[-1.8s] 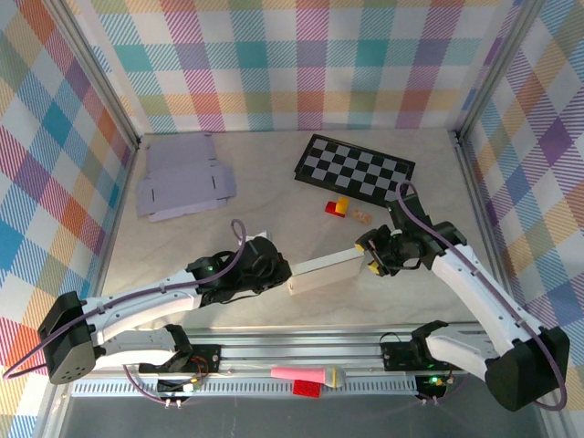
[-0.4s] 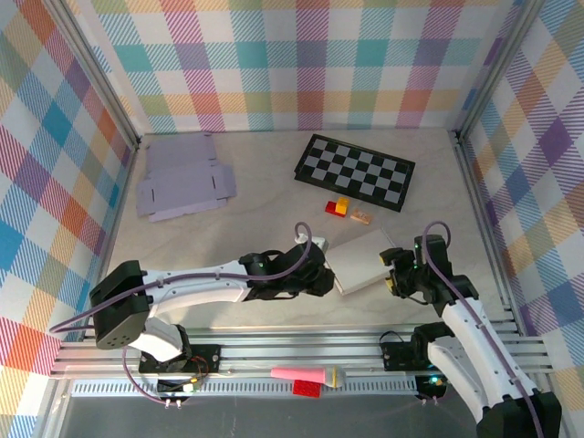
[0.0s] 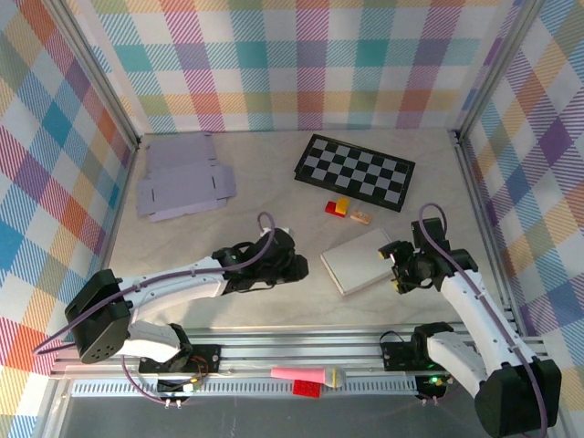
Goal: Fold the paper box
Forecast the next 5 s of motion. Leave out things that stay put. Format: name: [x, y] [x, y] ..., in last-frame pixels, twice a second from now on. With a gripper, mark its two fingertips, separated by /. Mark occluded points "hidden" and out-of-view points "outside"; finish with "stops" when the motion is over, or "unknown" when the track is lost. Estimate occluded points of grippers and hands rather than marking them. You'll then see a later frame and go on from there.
white folded paper box: [361, 260] [364, 261] [374, 263] [387, 264] stops
lavender and white paper box blank: [185, 177] [185, 177] [185, 177] [191, 180] [221, 203] [245, 226] [246, 228] stops
robot's left gripper: [297, 269]/[304, 268] [239, 216]/[246, 209] [191, 200]/[196, 192] [201, 202]/[204, 196] [241, 226]/[243, 221] [265, 236]/[267, 227] [200, 236]/[204, 227] [200, 238]/[204, 233] [203, 246]/[206, 241] [205, 248]/[208, 243] [206, 249]/[209, 245]
robot's right gripper: [382, 257]/[392, 279] [315, 252]/[330, 262] [309, 247]/[322, 255] [318, 226]/[330, 234] [310, 223]/[324, 232] [306, 234]/[317, 248] [300, 235]/[309, 250] [296, 238]/[304, 254] [293, 234]/[299, 249] [296, 232]/[303, 244] [302, 234]/[310, 248]

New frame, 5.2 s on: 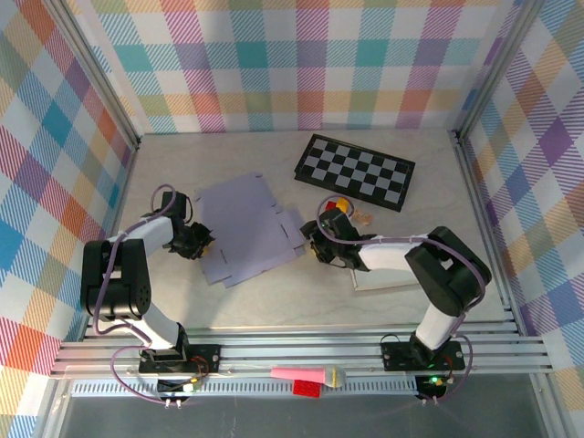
lavender and white paper box blank: [248, 231] [248, 231] [247, 229] [245, 228] [244, 218] [248, 214] [254, 212] [261, 202] [264, 195] stops
robot's left gripper: [207, 249]/[210, 245] [207, 250]/[210, 245] [208, 251]/[211, 247] [204, 247]/[209, 240] [221, 245]/[242, 242] [240, 254]/[261, 273] [240, 243]/[253, 256] [251, 243]/[251, 243] [258, 224]/[258, 224] [259, 221]/[259, 221] [244, 209]/[267, 223]
robot's right gripper: [304, 232]/[312, 246] [301, 230]/[308, 244] [299, 230]/[301, 235] [301, 234]/[301, 235] [298, 218]/[298, 218] [304, 213]/[304, 213] [311, 218]/[311, 218] [310, 206]/[312, 210] [300, 176]/[312, 194] [285, 184]/[293, 193] [291, 185]/[291, 185]

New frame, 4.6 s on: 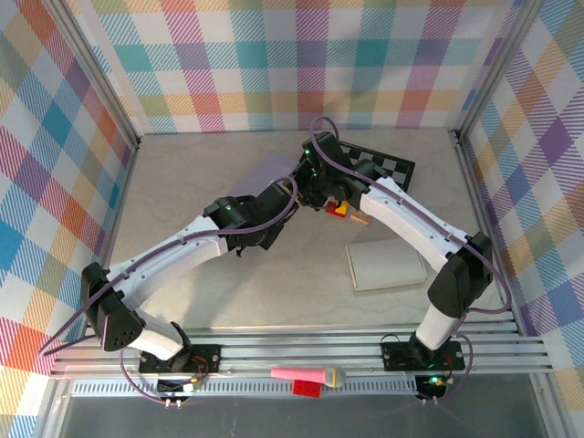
lavender and white paper box blank: [267, 194] [266, 193] [266, 193] [269, 195] [273, 195] [273, 193] [274, 192] [276, 192] [280, 201] [285, 219] [277, 231]
robot's left gripper: [259, 221]/[259, 221] [234, 209]/[261, 224] [226, 204]/[253, 218] [239, 212]/[240, 212] [247, 207]/[248, 207] [250, 208]/[250, 208] [251, 209]/[251, 209] [248, 208]/[252, 210] [214, 166]/[239, 171] [186, 168]/[202, 160] [185, 224]/[194, 218]
robot's right gripper: [287, 187]/[292, 192] [292, 180]/[292, 180] [304, 174]/[304, 174] [305, 174]/[305, 175] [292, 162]/[297, 174] [292, 159]/[296, 166] [293, 162]/[295, 166] [294, 164]/[294, 165] [304, 164]/[305, 164] [280, 164]/[281, 164] [259, 193]/[259, 193]

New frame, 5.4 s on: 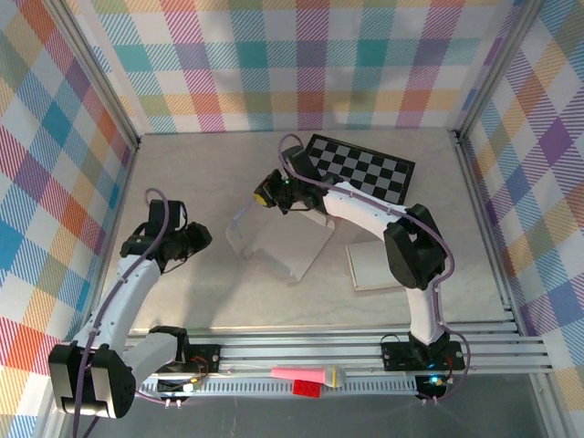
lavender and white paper box blank: [281, 230] [282, 226] [283, 223] stops
robot's left gripper: [200, 240]/[206, 237] [210, 250]/[218, 246] [229, 254]/[239, 253] [231, 248]/[242, 248] [237, 249]/[247, 249] [237, 249]/[245, 250] [228, 252]/[237, 253] [230, 252]/[236, 252] [234, 251]/[240, 252] [237, 248]/[243, 249] [237, 247]/[245, 248]

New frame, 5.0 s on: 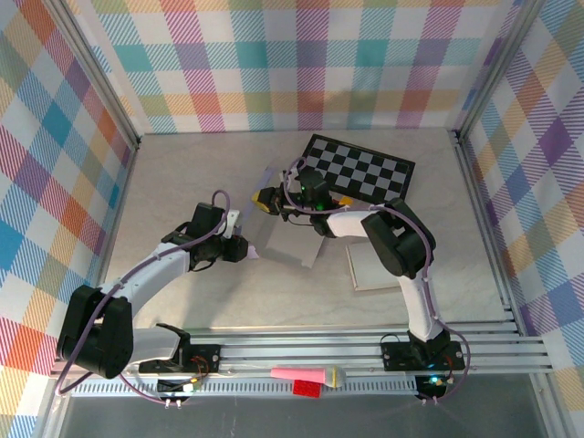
robot's left gripper: [237, 247]/[245, 248] [220, 234]/[233, 233] [219, 212]/[226, 203] [230, 215]/[235, 205] [234, 219]/[240, 209] [232, 218]/[239, 208] [236, 217]/[241, 209] [232, 216]/[240, 204] [210, 232]/[215, 229] [224, 241]/[233, 239] [232, 239]/[239, 239]

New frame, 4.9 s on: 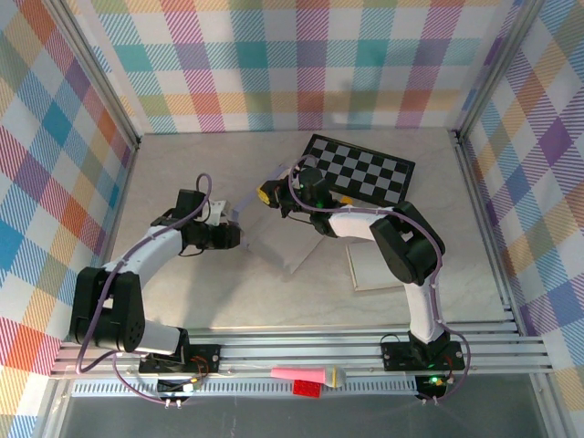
robot's left gripper: [230, 239]/[238, 239] [236, 235]/[241, 235] [233, 232]/[240, 234] [241, 234]/[247, 236] [241, 233]/[248, 234] [239, 237]/[247, 236] [238, 236]/[246, 236] [238, 234]/[246, 233] [240, 231]/[243, 230] [242, 226]/[242, 226] [243, 223]/[243, 223]
robot's right gripper: [257, 190]/[257, 190] [257, 189]/[257, 190] [259, 191]/[259, 192] [260, 194]/[260, 194] [261, 193]/[262, 194] [259, 195]/[259, 195] [258, 195]/[258, 195] [256, 197]/[256, 197] [257, 195]/[257, 195] [259, 192]/[259, 193] [258, 194]/[263, 206]

